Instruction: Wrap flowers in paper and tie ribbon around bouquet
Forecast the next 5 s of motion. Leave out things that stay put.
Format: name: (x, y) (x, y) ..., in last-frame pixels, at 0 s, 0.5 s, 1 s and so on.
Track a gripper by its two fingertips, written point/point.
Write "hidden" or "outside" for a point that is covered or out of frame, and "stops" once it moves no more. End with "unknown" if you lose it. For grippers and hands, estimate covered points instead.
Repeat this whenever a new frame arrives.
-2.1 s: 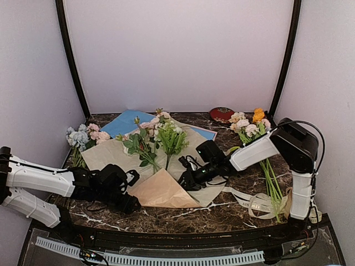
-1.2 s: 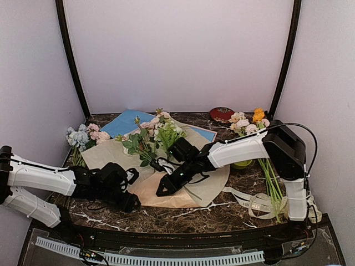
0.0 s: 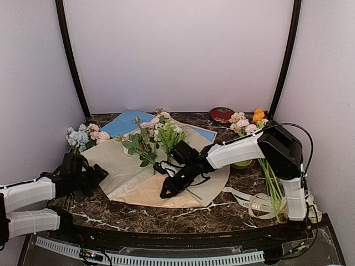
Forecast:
peach wrapping paper: (162, 165) (165, 165) (167, 164) (168, 163) (168, 163) (170, 163) (173, 163) (177, 163) stops
pink rose stems: (146, 141) (146, 141) (146, 141) (146, 141) (146, 141) (146, 141) (148, 141) (151, 141) (153, 141) stops
robot's left gripper: (97, 186)/(108, 174) (104, 179)/(108, 174) (108, 167)/(109, 167) (116, 158)/(117, 158) (113, 162)/(113, 162) (120, 159)/(121, 159) (135, 152)/(135, 152) (145, 148)/(145, 148) (165, 149)/(165, 149) (169, 156)/(170, 156) (170, 155)/(170, 155)
robot's right gripper: (162, 197)/(164, 196) (161, 197)/(164, 196) (156, 194)/(158, 193) (157, 193)/(159, 192) (140, 191)/(142, 190) (144, 194)/(145, 193) (148, 195)/(150, 194) (167, 197)/(169, 197) (165, 194)/(167, 193) (164, 183)/(166, 182) (165, 174)/(175, 173)

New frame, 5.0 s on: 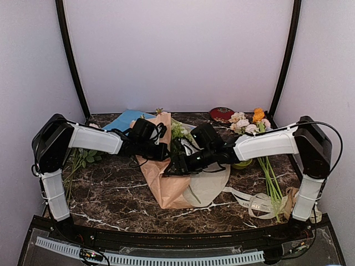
robot's left gripper: (170, 155)/(170, 155) (170, 155)/(170, 155) (169, 151)/(170, 151) (175, 149)/(180, 156) (181, 194)/(181, 200) (183, 193)/(184, 200) (185, 186)/(188, 198) (186, 198)/(185, 209) (186, 177)/(190, 190) (188, 175)/(193, 189) (185, 190)/(187, 199)
robot's right gripper: (165, 173)/(175, 173) (162, 168)/(167, 168) (174, 176)/(175, 176) (173, 172)/(173, 172) (170, 171)/(171, 171) (171, 172)/(171, 172) (171, 172)/(171, 172) (170, 171)/(170, 171) (168, 166)/(168, 166) (170, 164)/(171, 164) (169, 171)/(169, 171)

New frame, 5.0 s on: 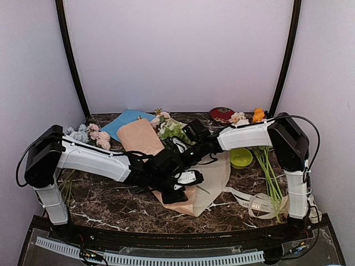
robot's left gripper: (184, 191)/(187, 200) (183, 193)/(186, 202) (184, 184)/(187, 199) (161, 168)/(171, 183) (158, 175)/(168, 187) (155, 183)/(158, 186) (155, 183)/(157, 185) (155, 190)/(155, 191) (155, 199)/(155, 200) (157, 203)/(157, 205) (157, 203)/(157, 205)
robot's right gripper: (169, 171)/(169, 171) (174, 175)/(174, 175) (178, 177)/(178, 177) (176, 176)/(176, 176) (167, 174)/(169, 174) (178, 168)/(186, 166) (184, 193)/(188, 193) (173, 181)/(174, 181) (171, 180)/(172, 180) (172, 168)/(177, 168) (166, 157)/(173, 158)

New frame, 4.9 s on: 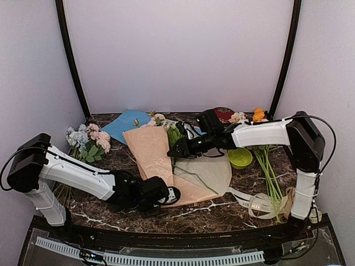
robot's left gripper: (157, 203)/(157, 205) (157, 203)/(157, 205) (158, 198)/(161, 210) (168, 190)/(172, 207) (162, 186)/(165, 193) (172, 201)/(174, 210) (173, 202)/(175, 211) (174, 202)/(175, 211) (160, 175)/(165, 180) (141, 166)/(148, 169) (112, 152)/(119, 152)
robot's right gripper: (168, 155)/(175, 156) (163, 163)/(164, 163) (168, 161)/(168, 161) (168, 162)/(168, 162) (168, 162)/(168, 162) (168, 161)/(168, 161) (173, 150)/(177, 149) (175, 187)/(177, 187) (177, 190)/(178, 190) stops

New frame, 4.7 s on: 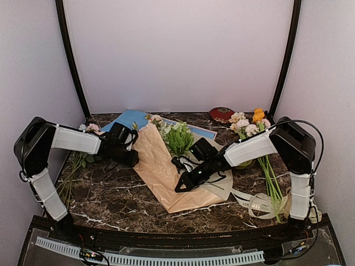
peach wrapping paper: (177, 165) (177, 165) (177, 165) (179, 166) (180, 167) (180, 167) (180, 167) (180, 164) (175, 166) (183, 166) (185, 167)
robot's left gripper: (131, 159)/(138, 161) (110, 146)/(117, 146) (136, 137)/(143, 139) (156, 150)/(163, 153) (156, 150)/(163, 154) stops
robot's right gripper: (177, 191)/(178, 190) (177, 191)/(178, 190) (177, 191)/(178, 191) (178, 183)/(183, 181) (225, 151)/(235, 150) (223, 153)/(232, 151) (225, 145)/(225, 145) (202, 124)/(202, 124) (183, 130)/(185, 131) (209, 119)/(216, 117) (196, 178)/(201, 174)

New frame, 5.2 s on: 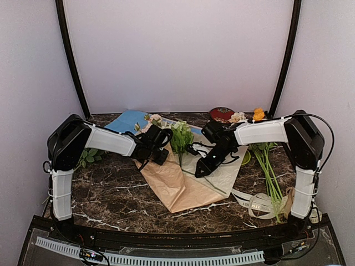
peach wrapping paper: (185, 167) (184, 167) (181, 165) (180, 165) (179, 165) (179, 165) (170, 165) (164, 166) (163, 167) stops
green and white flower bunch: (180, 140) (178, 140) (174, 138) (173, 138) (173, 138) (173, 138) (170, 137) (167, 136) stops
robot's left gripper: (157, 152)/(164, 156) (155, 152)/(162, 156) (155, 151)/(162, 155) (156, 153)/(163, 156) (156, 153)/(163, 157) (156, 153)/(163, 157) (156, 154)/(164, 157) (157, 154)/(165, 157) (158, 153)/(166, 156) (160, 153)/(168, 154) (149, 138)/(159, 137)
robot's right gripper: (196, 176)/(198, 175) (192, 177)/(193, 177) (186, 172)/(186, 172) (178, 176)/(181, 176) (202, 168)/(210, 168) (219, 173)/(228, 176) (212, 159)/(212, 159) (166, 162)/(166, 162) (154, 163)/(154, 163) (159, 182)/(159, 182) (162, 187)/(163, 187)

